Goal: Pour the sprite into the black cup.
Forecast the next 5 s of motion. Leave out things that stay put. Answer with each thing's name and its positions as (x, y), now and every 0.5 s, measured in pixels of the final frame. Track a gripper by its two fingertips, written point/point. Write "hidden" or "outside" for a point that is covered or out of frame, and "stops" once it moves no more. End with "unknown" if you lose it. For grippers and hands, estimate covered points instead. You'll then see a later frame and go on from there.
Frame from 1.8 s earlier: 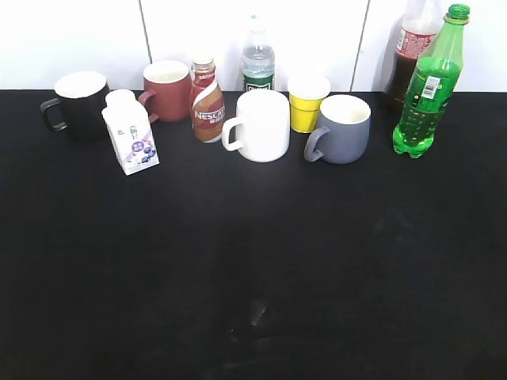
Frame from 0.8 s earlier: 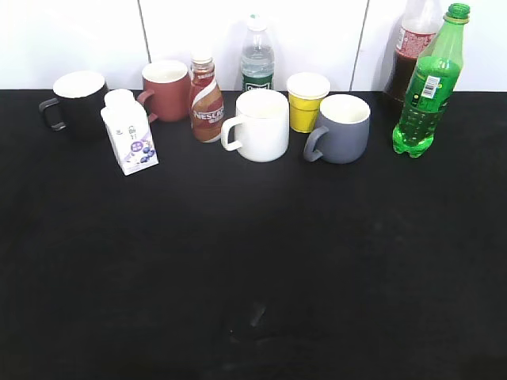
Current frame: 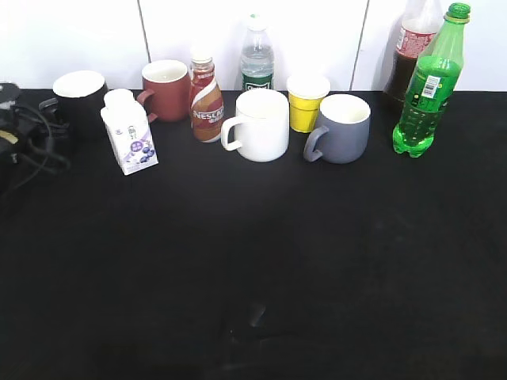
black mug: (80, 106) (53, 61) (59, 40) (154, 90) (176, 113) (181, 116) (181, 116) (177, 120) (171, 127) (179, 129) (182, 126)
green Sprite bottle: (430, 87) (430, 87) (430, 87) (430, 87) (431, 86) (432, 86) (433, 82) (377, 63) (304, 40) (277, 36) (273, 30)
robot's left gripper: (30, 114)/(58, 113) (48, 101)/(52, 101) outside (122, 53)/(126, 54) (147, 81)/(151, 82) (148, 75)/(152, 77) (148, 75)/(152, 76) (152, 69)/(155, 71) (141, 92)/(144, 94) (152, 95)/(156, 97) (151, 83)/(155, 85)
robot's right gripper: outside outside outside outside (428, 109)/(474, 102) (403, 115)/(442, 109) (403, 107)/(428, 103) (392, 17)/(419, 3) (277, 56)/(291, 22) (294, 44)/(298, 8) (296, 19)/outside

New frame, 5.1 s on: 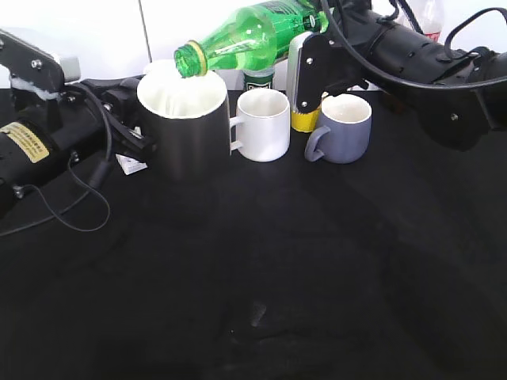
black mug: (181, 125) (182, 126) (182, 127) (183, 127) (183, 127) (127, 97) (43, 39) (85, 101) (90, 108) stops
green Sprite bottle: (273, 28) (273, 28) (273, 27) (273, 27) (273, 25) (301, 7) (312, 0) (315, 0) (331, 4) (423, 32) (447, 55)
robot's left gripper: (151, 83)/(155, 85) (152, 83)/(155, 85) (153, 86)/(156, 88) (153, 86)/(156, 88) (153, 86)/(157, 88) (131, 76)/(135, 77) (5, 14)/(8, 14) (64, 96)/(67, 96) (52, 101)/(70, 101) (14, 62)/(37, 63) (39, 50)/(64, 52)
robot's right gripper: (297, 19)/outside (297, 18)/outside (298, 17)/outside (297, 14)/outside (297, 14)/outside (286, 9)/outside (286, 7)/outside (291, 4)/outside (297, 5)/outside (446, 19)/(475, 20) (409, 82)/(433, 80)

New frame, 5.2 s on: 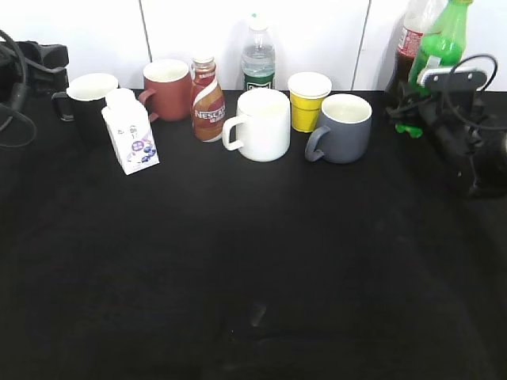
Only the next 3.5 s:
green Sprite bottle: (435, 63) (427, 79) stops
robot's left gripper: (39, 50)/(64, 52) (40, 52)/(64, 54) (40, 63)/(65, 66) outside outside stops
robot's right gripper: (407, 88)/(431, 86) (395, 103)/(429, 99) (412, 121)/(450, 118) (483, 192)/outside (258, 21)/outside outside stops

